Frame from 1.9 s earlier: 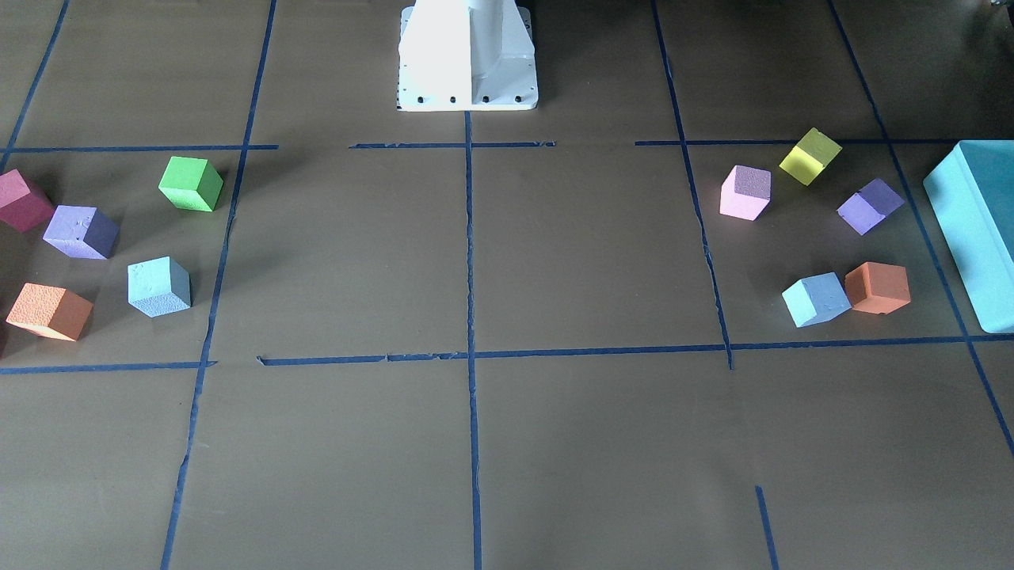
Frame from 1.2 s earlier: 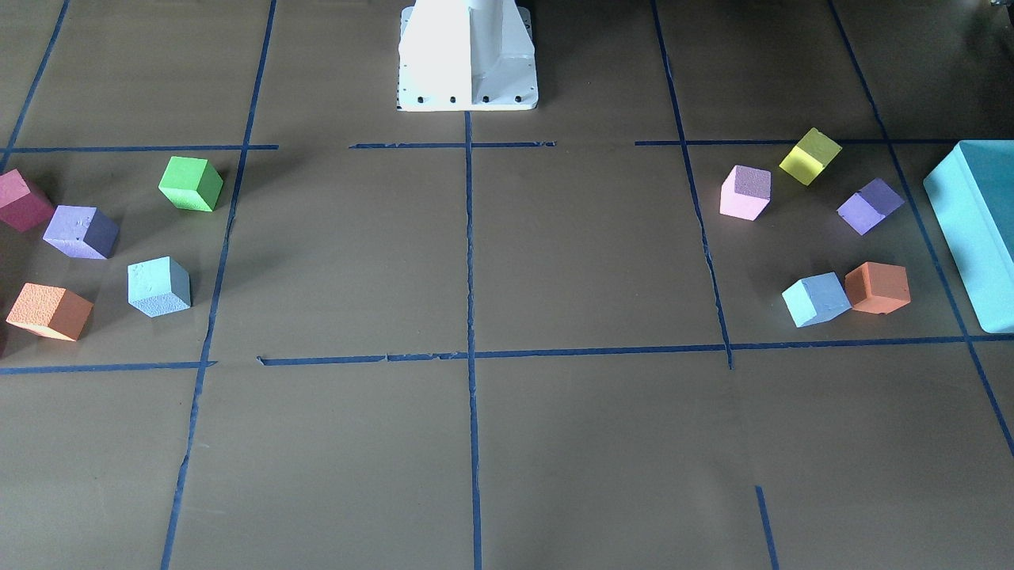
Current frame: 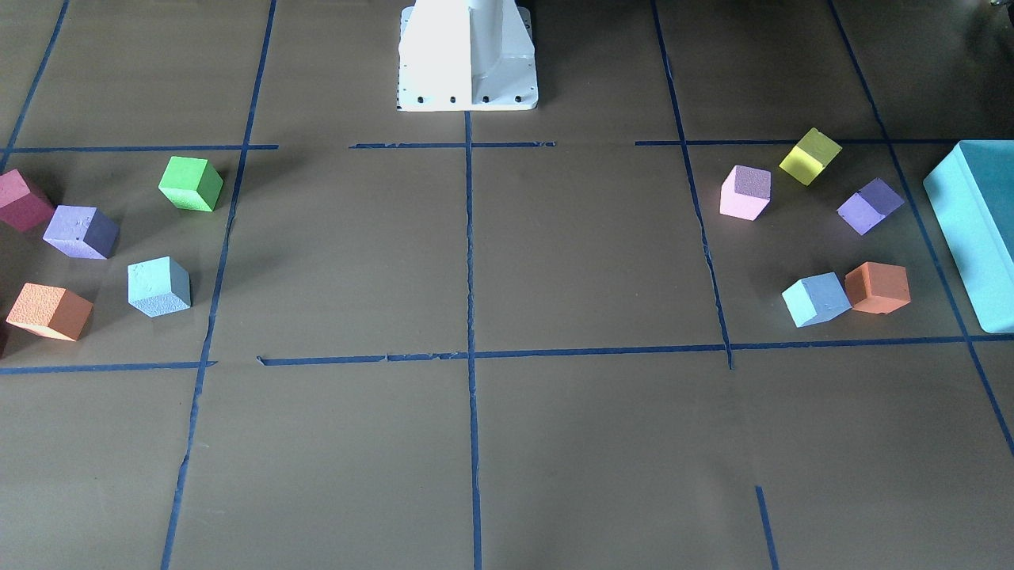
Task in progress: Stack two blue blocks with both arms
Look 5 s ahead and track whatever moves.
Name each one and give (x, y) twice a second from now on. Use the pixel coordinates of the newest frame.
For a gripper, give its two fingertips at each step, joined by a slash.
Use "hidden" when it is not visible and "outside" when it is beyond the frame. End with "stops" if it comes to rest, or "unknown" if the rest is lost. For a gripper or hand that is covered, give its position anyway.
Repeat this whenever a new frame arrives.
light blue block: (158, 287) (158, 287) (158, 287) (158, 287) (158, 287) (158, 287) (160, 285) (162, 281) (231, 273) (355, 263) (471, 253)
robot's right gripper: outside outside (55, 256)/outside (143, 262)/(82, 275) (178, 277)/(118, 289) (197, 285)/(139, 297) (193, 291)/(139, 302) (176, 292)/(138, 299) (256, 271)/(216, 277) (416, 256)/(379, 258) (492, 265)/(458, 264)

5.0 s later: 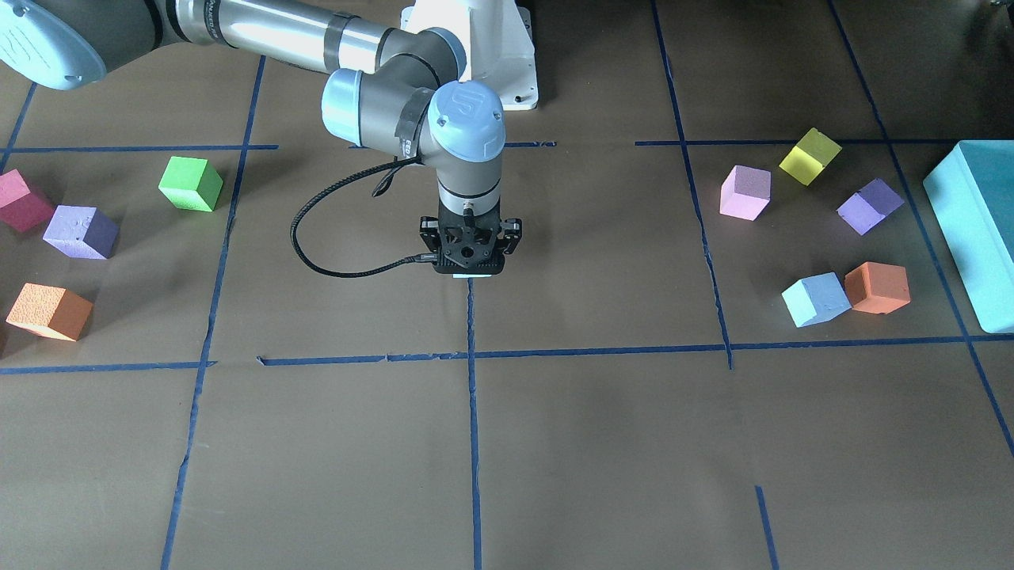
robot's left gripper: outside outside outside outside outside outside (934, 201)/(872, 197) (865, 257)/(809, 258) (851, 279)/(797, 282) (850, 292)/(796, 296) (853, 294)/(799, 299)
robot's right gripper: (491, 264)/(457, 264) (497, 266)/(463, 265) (497, 267)/(451, 265) (500, 268)/(443, 265) (471, 241)/(404, 236) (316, 227)/(236, 230) (101, 246)/(9, 260) outside outside outside outside

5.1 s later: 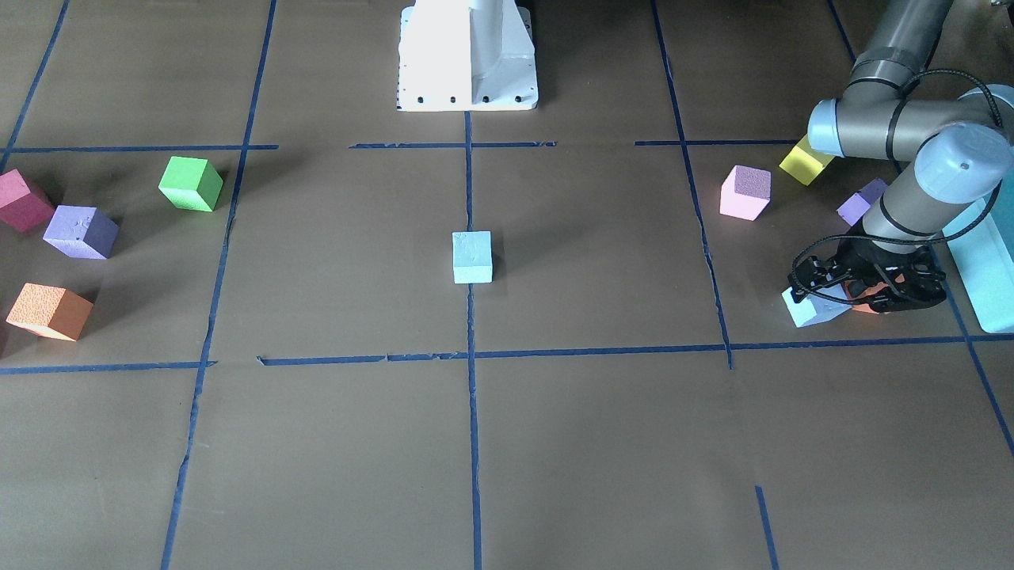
light blue block: (816, 299) (816, 299) (816, 299) (810, 296) (787, 282) (764, 268) (713, 249) (601, 234) (498, 226) (486, 231) (475, 237)
robot's left gripper: (854, 294)/(800, 299) (848, 294)/(795, 298) (841, 292)/(788, 296) (836, 294)/(790, 298) (819, 286)/(788, 288) (772, 253)/(736, 257) (676, 227)/(639, 227) (557, 221)/(521, 221) (502, 222)/(468, 221) (487, 239)/(454, 238) (487, 238)/(454, 237)

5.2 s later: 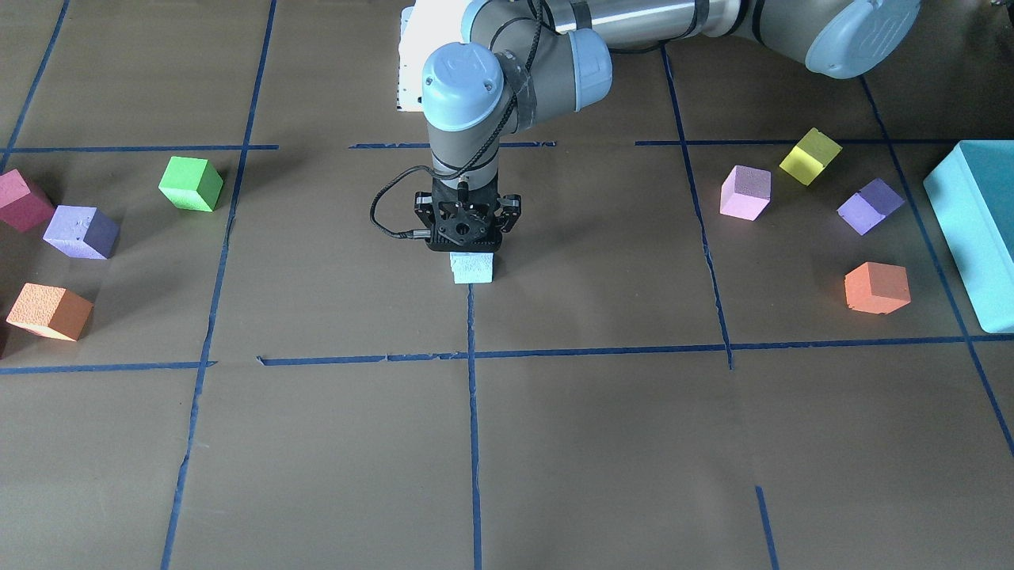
robot's left gripper: (488, 239)/(455, 237) (497, 239)/(454, 237) (503, 235)/(445, 233) (505, 208)/(443, 205) (586, 183)/(523, 180) (773, 191)/(702, 184) (993, 188)/(916, 179) outside outside outside outside

